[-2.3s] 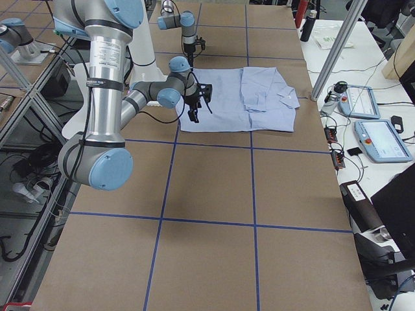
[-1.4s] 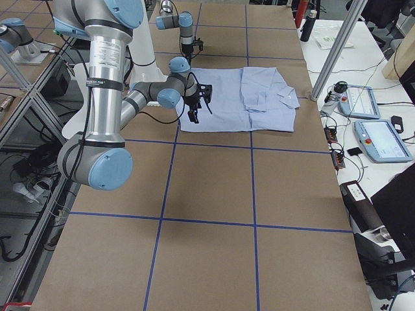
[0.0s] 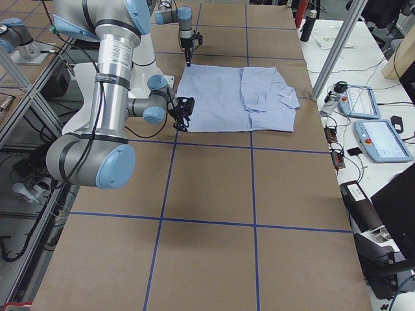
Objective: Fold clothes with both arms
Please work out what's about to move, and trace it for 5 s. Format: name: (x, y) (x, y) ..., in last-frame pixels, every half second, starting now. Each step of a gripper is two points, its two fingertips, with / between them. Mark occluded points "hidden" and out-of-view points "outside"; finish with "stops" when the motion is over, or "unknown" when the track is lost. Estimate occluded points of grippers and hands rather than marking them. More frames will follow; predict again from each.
robot's right gripper: (189, 119)/(186, 132) (188, 123)/(186, 130) (186, 127)/(185, 133) stops

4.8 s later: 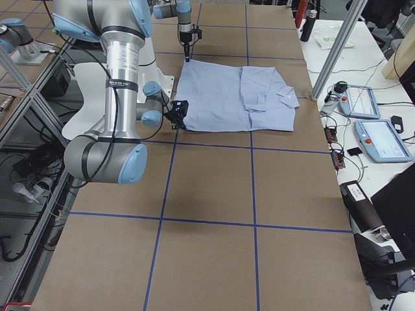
light blue shirt: (233, 98) (231, 95) (228, 92) (225, 92) (224, 91) (230, 91) (237, 91) (239, 92) stops
robot's left gripper: (188, 62)/(188, 62) (187, 61)/(187, 61) (178, 44)/(178, 44) (177, 35)/(177, 35) (202, 41)/(202, 41) (227, 34)/(227, 34) (243, 37)/(243, 37) (251, 48)/(251, 48) (254, 55)/(255, 56) (252, 52)/(252, 58) (237, 48)/(236, 53)
robot's right gripper: (185, 128)/(185, 128) (185, 122)/(185, 122) (178, 101)/(178, 102) (173, 83)/(173, 84) (199, 90)/(199, 91) (226, 87)/(226, 87) (244, 87)/(244, 87) (255, 97)/(255, 97) (260, 106)/(260, 106) (265, 98)/(263, 107) (261, 93)/(259, 106)

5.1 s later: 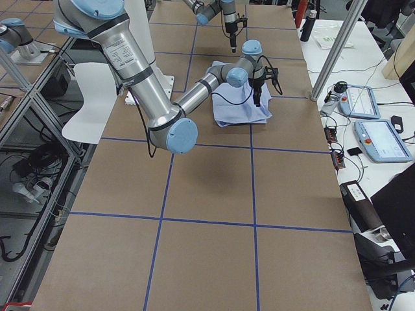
light blue shirt: (241, 94) (241, 94) (241, 94) (241, 94) (241, 94) (238, 91) (242, 88) (253, 84) (257, 83) stops
robot's left gripper: (235, 49)/(234, 54) (218, 57)/(217, 61) (216, 62)/(215, 65) (216, 64)/(215, 67) (214, 67)/(214, 68) (216, 63)/(216, 63) (239, 58)/(239, 58) (268, 59)/(268, 59) (278, 52)/(278, 56) (271, 41)/(269, 47) (268, 41)/(266, 46)
robot's right gripper: (260, 94)/(259, 106) (257, 101)/(258, 114) (257, 102)/(258, 115) (257, 102)/(258, 115) (257, 102)/(258, 115) (257, 101)/(258, 115) (257, 101)/(258, 114) (257, 101)/(258, 114) (256, 100)/(256, 113) (254, 93)/(253, 105) (250, 83)/(249, 94)

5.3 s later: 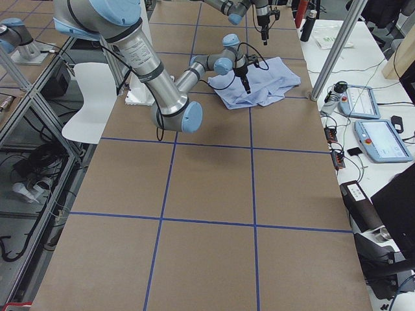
robot's right gripper: (246, 84)/(249, 93) (243, 87)/(251, 92) (243, 92)/(251, 95) (253, 99)/(260, 101) (271, 109)/(279, 111) (262, 92)/(267, 100) (242, 87)/(238, 98) (234, 93)/(227, 101) (234, 97)/(228, 104) (234, 99)/(227, 105) (233, 100)/(229, 104)

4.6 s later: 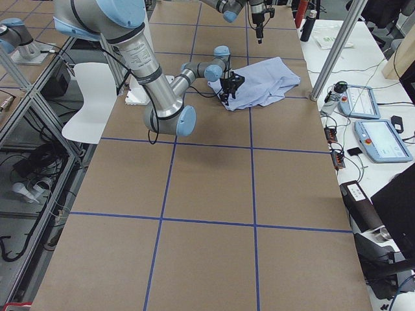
robot's right gripper: (234, 99)/(228, 106) (232, 100)/(230, 103) (231, 99)/(231, 99) (234, 99)/(228, 105) (231, 100)/(225, 106) (228, 100)/(223, 106) (228, 101)/(224, 106) (228, 102)/(225, 105) (227, 102)/(227, 102) (227, 100)/(227, 101) (213, 93)/(213, 93)

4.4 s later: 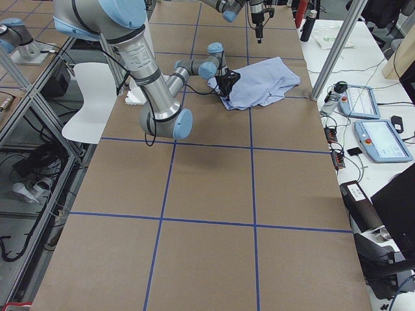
light blue shirt: (256, 84) (252, 84) (248, 84) stops
robot's left gripper: (261, 39)/(259, 44) (260, 39)/(258, 44) (259, 40)/(257, 44) (256, 42)/(254, 47) (238, 48)/(238, 50) (219, 55)/(221, 58) (208, 64)/(212, 67) (202, 69)/(206, 73) (199, 72)/(203, 76) (200, 75)/(202, 78) (200, 76)/(202, 79)
robot's right gripper: (228, 101)/(228, 101) (216, 95)/(216, 96) (208, 90)/(208, 90) (214, 87)/(210, 91) (226, 82)/(222, 92) (229, 90)/(227, 102) (228, 93)/(227, 105) stops

